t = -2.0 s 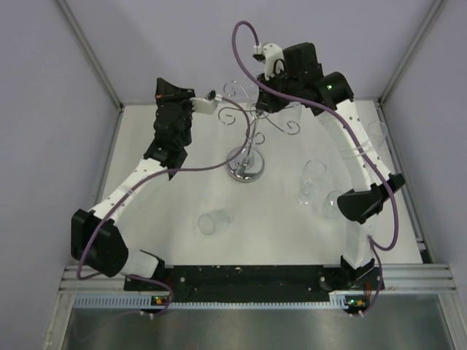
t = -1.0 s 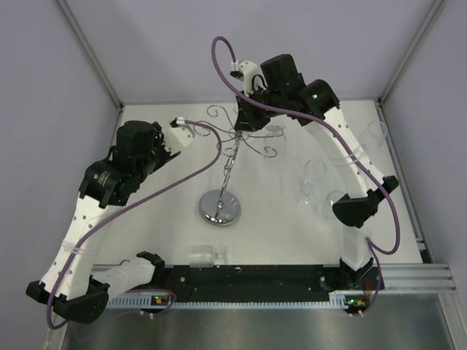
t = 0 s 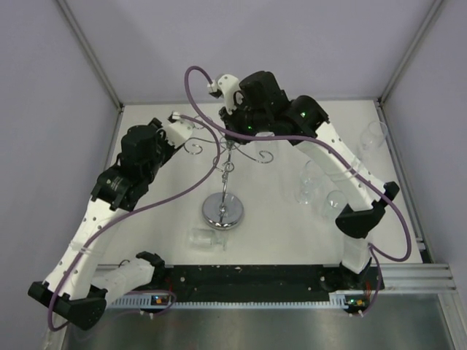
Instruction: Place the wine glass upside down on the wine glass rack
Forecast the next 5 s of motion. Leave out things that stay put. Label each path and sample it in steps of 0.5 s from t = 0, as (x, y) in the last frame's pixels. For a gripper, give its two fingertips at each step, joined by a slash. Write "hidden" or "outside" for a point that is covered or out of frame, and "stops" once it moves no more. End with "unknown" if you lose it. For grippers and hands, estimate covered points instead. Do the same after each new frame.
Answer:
chrome wine glass rack: (226, 170) (223, 178) (224, 173) (239, 153) (253, 150) (256, 147) (257, 145) (258, 144) (257, 142) stops
short-stemmed ribbed glass: (207, 239) (204, 252) (202, 257) (204, 249) (204, 247) (203, 253) (202, 258) stops
tall ribbed glass: (265, 146) (257, 152) hidden (273, 126) (287, 123) (290, 124) (291, 122) (291, 122) (291, 120) stops
robot's left gripper: (149, 133)/(162, 143) (148, 133)/(161, 144) (144, 129)/(158, 140) (153, 118)/(169, 130) (166, 107)/(182, 119) (173, 96)/(191, 106) (178, 99)/(196, 108) (175, 97)/(195, 105) (181, 95)/(201, 103) (190, 89)/(208, 96) (198, 95)/(214, 104)
robot's right gripper: (228, 134)/(228, 134) (218, 146)/(219, 145) (220, 143)/(221, 142) (234, 128)/(234, 127) (249, 116)/(250, 115) (254, 113)/(255, 112) (256, 114)/(257, 113) (257, 113)/(258, 112) (256, 110)/(257, 109) stops

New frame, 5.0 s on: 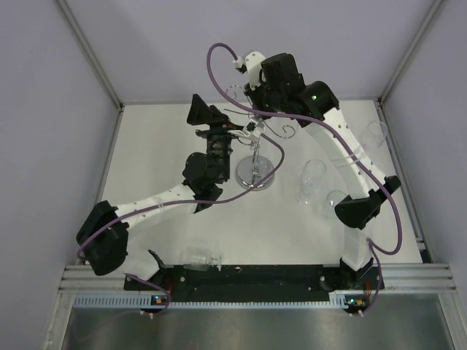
short-stemmed ribbed glass: (202, 259) (202, 259) (202, 260) (202, 260) (202, 260) (202, 260) (202, 260) (202, 260) (209, 249) (224, 217) (225, 177)
robot's left gripper: (196, 96)/(212, 105) (181, 115)/(195, 138) (218, 187)/(215, 212) (230, 226)/(218, 249) (205, 239)/(194, 264) (197, 245)/(190, 270) (200, 241)/(195, 266) (197, 243)/(193, 263) (205, 236)/(201, 257) (218, 205)/(218, 228) (217, 176)/(219, 200)
robot's right gripper: (256, 107)/(256, 106) (254, 108)/(256, 106) (250, 111)/(260, 101) (253, 113)/(270, 96) (259, 114)/(278, 95) (259, 117)/(277, 97) (260, 119)/(278, 99) (261, 121)/(279, 101) (266, 120)/(285, 99) (273, 118)/(293, 96) (269, 121)/(289, 99)

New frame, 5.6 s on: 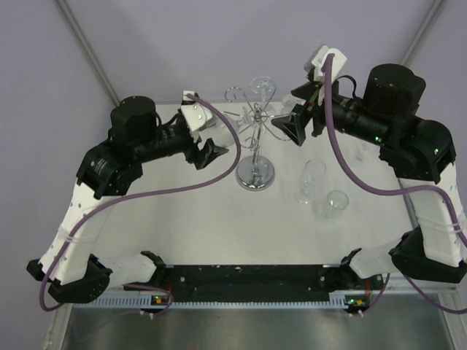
short-stemmed ribbed glass: (226, 131) (228, 110) (233, 114) (235, 114) (236, 117) (235, 121) (235, 126) (253, 147) (263, 167) (259, 170) (251, 166)
robot's left gripper: (215, 122)/(227, 147) (220, 107)/(235, 129) (228, 115)/(241, 136) (230, 113)/(242, 134) (230, 113)/(242, 133) (229, 114)/(242, 134) (228, 114)/(242, 143) (215, 108)/(232, 139) (196, 99)/(218, 129) (186, 94)/(211, 123) (182, 92)/(208, 120)
robot's right gripper: (271, 120)/(289, 94) (253, 123)/(266, 101) (256, 110)/(263, 99) (256, 106)/(259, 103) (258, 105)/(258, 105) (258, 105)/(259, 105) (262, 106)/(262, 106) (276, 123)/(276, 122) (283, 140)/(283, 140) (281, 141)/(281, 141) (275, 135)/(275, 134)

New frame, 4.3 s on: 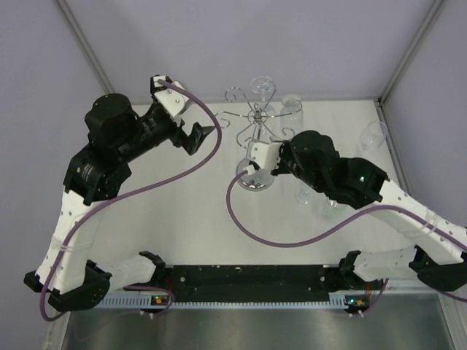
short-stemmed ribbed glass: (261, 171) (253, 167) (247, 163) (248, 164) (248, 166) (248, 166) (247, 164) (247, 159) (246, 153) (243, 144) (241, 139)
robot's right gripper: (283, 143)/(283, 143) (276, 137)/(276, 137) (269, 131)/(269, 131) (266, 139)/(266, 139) (264, 145)/(264, 145) (262, 142)/(262, 142) (258, 142)/(258, 141) (255, 139)/(255, 139) (254, 134)/(254, 134) (251, 128)/(251, 128) (246, 124)/(246, 123)

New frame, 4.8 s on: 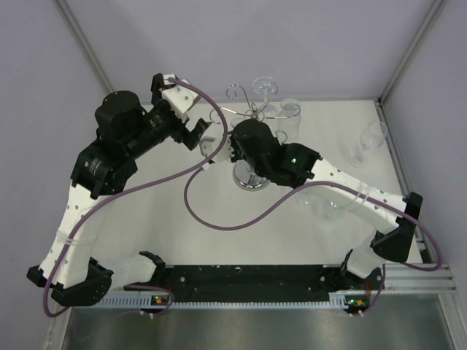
short-stemmed ribbed glass: (242, 139) (240, 139) (240, 143) (240, 145) (239, 148) (238, 151) (239, 154) stops
robot's left gripper: (185, 93)/(210, 121) (182, 92)/(208, 119) (174, 88)/(202, 112) (172, 86)/(201, 109) (172, 85)/(201, 107) (172, 84)/(201, 106) (171, 84)/(200, 106) (171, 83)/(200, 106) (171, 84)/(200, 107) (172, 88)/(200, 111) (174, 88)/(201, 112)
robot's right gripper: (247, 123)/(247, 123) (244, 122)/(244, 122) (240, 125)/(240, 125) (238, 126)/(238, 126) (238, 130)/(238, 129) (240, 134)/(240, 134) (244, 135)/(244, 135) (247, 134)/(247, 134) (252, 130)/(252, 129) (253, 131)/(253, 126) (260, 135)/(260, 125)

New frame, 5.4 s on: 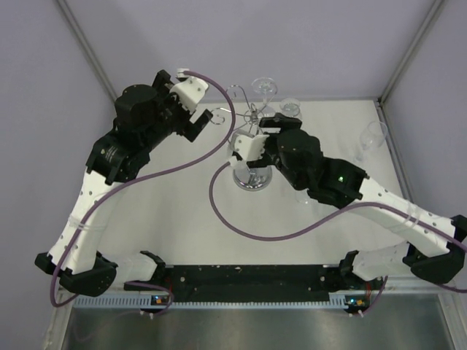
long-stemmed clear wine glass: (369, 144) (369, 144) (369, 144) (369, 144) (369, 144) (369, 144) (367, 143) (360, 133) (345, 106) (330, 79) (311, 61)
robot's left gripper: (176, 91)/(203, 115) (178, 83)/(205, 106) (171, 86)/(200, 103) (180, 103)/(206, 119) (184, 108)/(209, 124) (183, 111)/(209, 127) (182, 111)/(208, 127) (182, 110)/(207, 127) (183, 80)/(210, 99) (201, 71)/(227, 89) (215, 64)/(239, 78)
robot's right gripper: (268, 138)/(276, 115) (326, 106)/(356, 87) (381, 96)/(410, 92) (390, 108)/(414, 107) (385, 118)/(400, 118) (379, 127)/(389, 127) (381, 132)/(383, 132) (385, 132)/(385, 132) (387, 95)/(388, 95) (378, 51)/(379, 51) (333, 44)/(334, 44)

